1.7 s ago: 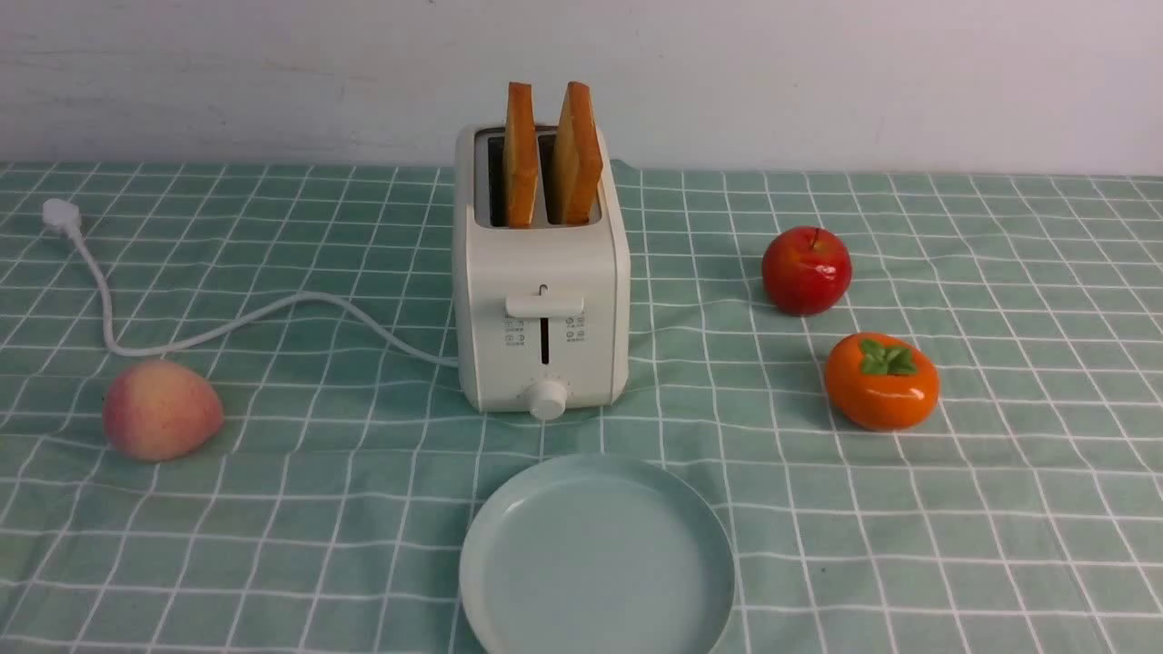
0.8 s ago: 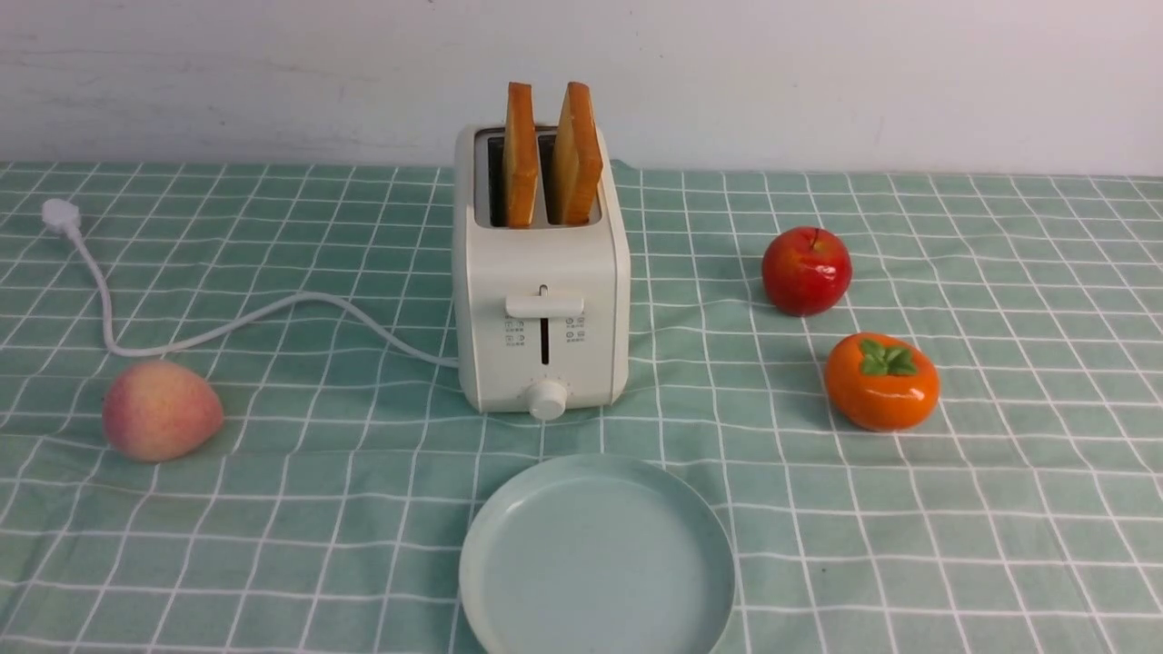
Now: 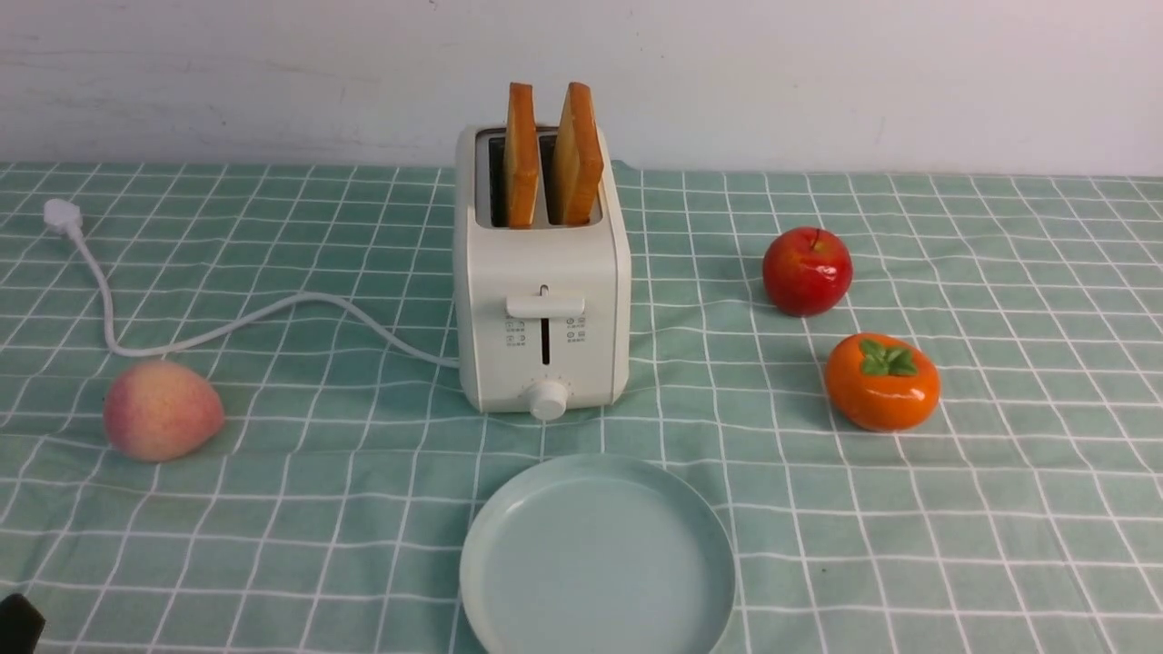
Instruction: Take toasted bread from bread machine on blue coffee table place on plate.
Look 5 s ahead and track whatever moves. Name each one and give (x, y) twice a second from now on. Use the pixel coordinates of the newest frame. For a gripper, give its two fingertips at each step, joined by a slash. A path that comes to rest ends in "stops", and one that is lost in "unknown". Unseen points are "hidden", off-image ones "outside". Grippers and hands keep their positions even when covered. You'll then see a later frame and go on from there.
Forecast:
toasted bread slice: (576, 169) (576, 169) (576, 169) (576, 169) (576, 169) (617, 120) (660, 186) (614, 534) (615, 545) (616, 556) (616, 558)
robot's left gripper: outside/(19, 625) outside outside (122, 418)/(167, 394) (175, 448)/(219, 426) (176, 448)/(220, 426) (177, 449)/(220, 426) (177, 465)/(221, 443) (179, 468)/(223, 445) (209, 323)/(254, 297) (448, 131)/(494, 108)
robot's right gripper: outside outside outside (942, 204)/(979, 212) (570, 95)/(620, 102) (573, 153)/(591, 154) (879, 60)/(897, 59) (655, 464)/(667, 467) (610, 482)/(632, 486) (720, 362)/(789, 371) (792, 507)/(848, 487)

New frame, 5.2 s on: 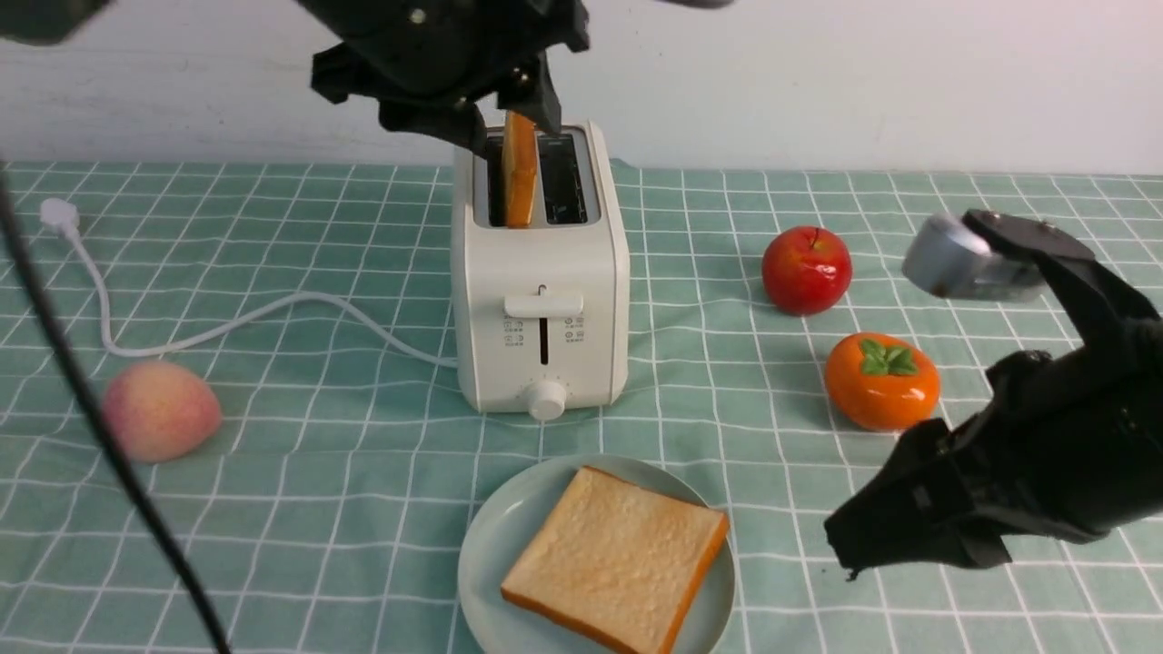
toasted bread slice: (521, 169) (521, 169) (457, 87) (472, 280) (616, 497) (633, 546) stops
robot's left gripper: (487, 132)/(556, 117) (513, 178)/(575, 165) (476, 79)/(491, 76) (299, 171)/(319, 169) (608, 485)/(621, 479) (512, 530)/(578, 506) (504, 619)/(571, 627) outside outside (97, 588)/(97, 588) outside
robot's right gripper: (835, 547)/(895, 526) (857, 550)/(920, 528) (860, 558)/(922, 536) (851, 519)/(914, 499) (849, 513)/(913, 493) (854, 540)/(915, 520) (923, 561)/(923, 561) (1051, 616)/(1051, 616) outside stops

